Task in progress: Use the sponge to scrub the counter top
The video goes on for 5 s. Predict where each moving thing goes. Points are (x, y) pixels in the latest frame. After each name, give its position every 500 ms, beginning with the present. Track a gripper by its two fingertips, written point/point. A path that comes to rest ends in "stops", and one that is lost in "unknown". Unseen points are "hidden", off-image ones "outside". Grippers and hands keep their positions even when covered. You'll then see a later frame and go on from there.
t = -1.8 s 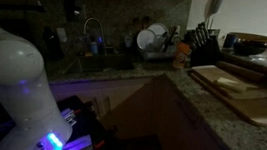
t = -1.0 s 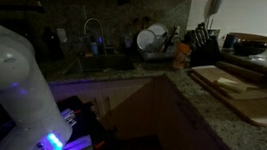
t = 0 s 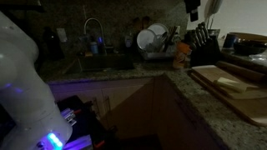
gripper: (195, 19)/(190, 12) (204, 37)/(203, 28) (220, 51)/(225, 41) (238, 64)/(245, 52) (233, 70)/(239, 60) (239, 82)/(243, 74) (243, 93)/(248, 83) (234, 90)/(234, 80) (236, 91)/(236, 81) (229, 92)/(229, 83) (232, 91)/(232, 86)

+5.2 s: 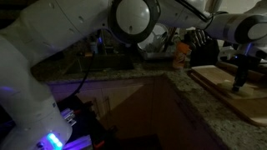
pale yellow sponge: (237, 88) (241, 89) (235, 75) (224, 67) (215, 70) (211, 72) (196, 77) (172, 76) (165, 78) (160, 81) (159, 77)
gripper: (235, 91)/(235, 88) (239, 92)/(239, 92) (234, 74)/(234, 74) (222, 67)/(222, 67) (215, 70)/(214, 70) (213, 71)/(213, 70) (192, 78)/(192, 78) (173, 77)/(172, 77) (166, 78)/(166, 78) (163, 80)/(162, 80) (161, 76)/(161, 76)

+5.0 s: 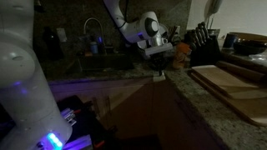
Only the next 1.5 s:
pale yellow sponge: (159, 77) (153, 75) (148, 74) (142, 73)
gripper: (161, 76)/(161, 76) (158, 76)/(158, 76) (150, 67)/(150, 68) (144, 70)/(144, 70)

